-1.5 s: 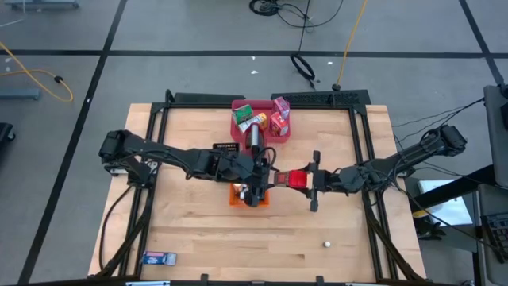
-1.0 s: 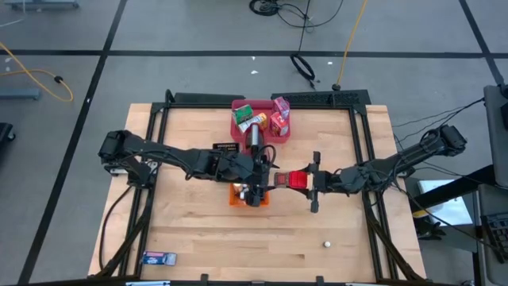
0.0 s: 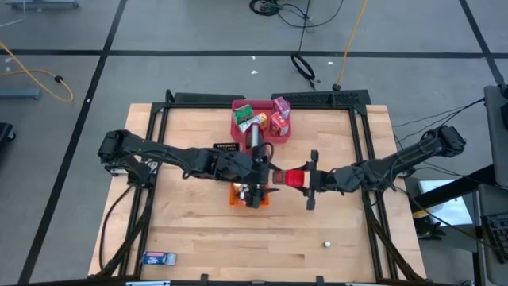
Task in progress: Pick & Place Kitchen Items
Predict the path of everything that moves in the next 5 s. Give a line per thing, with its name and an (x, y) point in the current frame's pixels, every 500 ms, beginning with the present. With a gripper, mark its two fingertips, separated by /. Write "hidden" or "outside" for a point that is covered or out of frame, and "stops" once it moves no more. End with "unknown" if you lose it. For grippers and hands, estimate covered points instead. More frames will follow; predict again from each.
red-capped spice jar: (288, 178) (287, 178) (287, 178) (287, 178) (285, 177) (278, 172) (261, 162) (243, 155) (226, 147) (220, 140) (221, 143)
robot's left gripper: (281, 171)/(279, 189) (286, 166)/(285, 185) (289, 169)/(288, 183) (289, 173)/(288, 183) (287, 172)/(287, 182) (283, 168)/(283, 178) (261, 158)/(262, 168) (236, 156)/(238, 165) (222, 143)/(225, 152) (216, 132)/(221, 141) (221, 136)/(225, 145)

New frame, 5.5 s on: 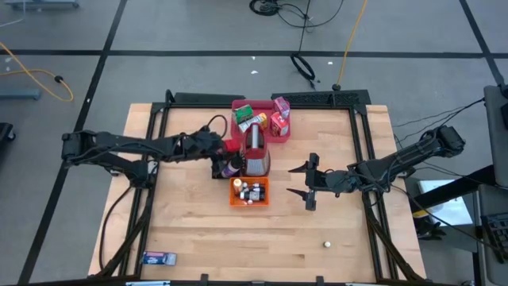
robot's right gripper: (287, 188)/(289, 172) (287, 188)/(289, 172) (287, 188)/(289, 172) (287, 188)/(289, 172) (289, 195)/(289, 179) (305, 225)/(303, 210) (318, 240)/(315, 226) (321, 247)/(319, 236) stops

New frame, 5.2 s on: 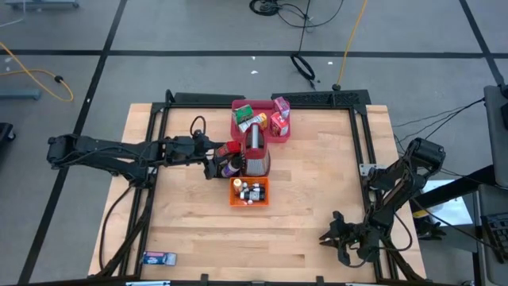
small white-capped bottle: (325, 241) (319, 234) (301, 216) (281, 196) (264, 187) (262, 186) stops
robot's left gripper: (223, 145)/(228, 157) (223, 146)/(228, 157) (223, 146)/(228, 157) (223, 145)/(228, 157) (223, 145)/(228, 157) (223, 145)/(228, 157) (223, 145)/(228, 157) (225, 151)/(228, 163) (219, 191)/(215, 204) (203, 218)/(199, 230) (194, 241)/(193, 255)
robot's right gripper: (321, 244)/(320, 240) (314, 237)/(314, 234) (296, 220)/(296, 217) (279, 197)/(279, 195) (263, 185)/(263, 183) (255, 183)/(256, 180) stops

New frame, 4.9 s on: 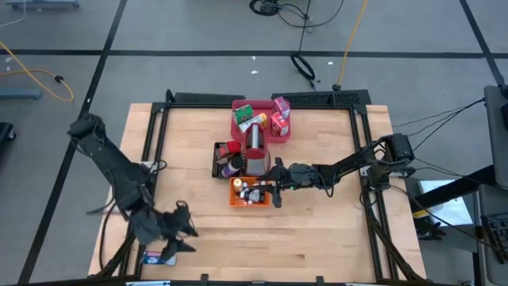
blue carton: (159, 258) (159, 258) (159, 258) (159, 258) (160, 258) (165, 255) (174, 231) (184, 198) (194, 158) (204, 125) (217, 104)
robot's left gripper: (199, 237)/(196, 251) (176, 253)/(177, 268) (167, 250)/(170, 266) (164, 252)/(165, 268) (159, 249)/(161, 264) (164, 252)/(164, 257) (175, 236)/(175, 236) (181, 196)/(181, 197) (191, 157)/(191, 157) (201, 123)/(202, 124) (214, 103)/(214, 103)

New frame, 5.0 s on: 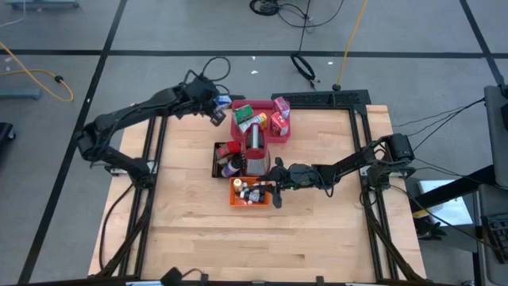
blue carton: (217, 104) (229, 103) (238, 107) (238, 107) (244, 103) stops
robot's left gripper: (214, 103)/(214, 103) (228, 102)/(228, 102) (233, 105)/(233, 106) (233, 107)/(235, 109) (234, 102)/(240, 108) (227, 96)/(234, 105) (210, 110)/(215, 120) (194, 131)/(197, 142) (188, 145)/(191, 155) (197, 145)/(200, 155) (202, 154)/(205, 164)
robot's right gripper: (256, 185)/(256, 179) (256, 185)/(256, 179) (256, 185)/(257, 179) (256, 185)/(257, 179) (256, 185)/(257, 180) (256, 185)/(257, 180) (256, 185)/(257, 180) (256, 185)/(257, 180) (268, 176)/(269, 170) (302, 160)/(303, 154) (309, 158)/(310, 153)

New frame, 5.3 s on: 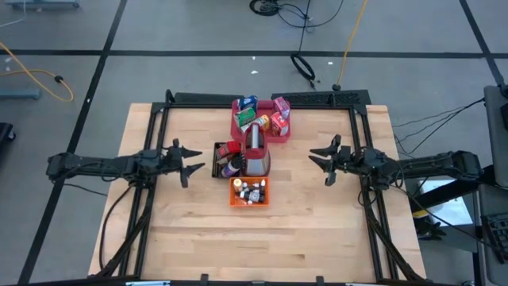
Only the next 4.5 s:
robot's right gripper: (309, 158)/(310, 153) (310, 158)/(311, 154) (334, 144)/(335, 139) (340, 142)/(341, 136) (319, 169)/(318, 164) stops

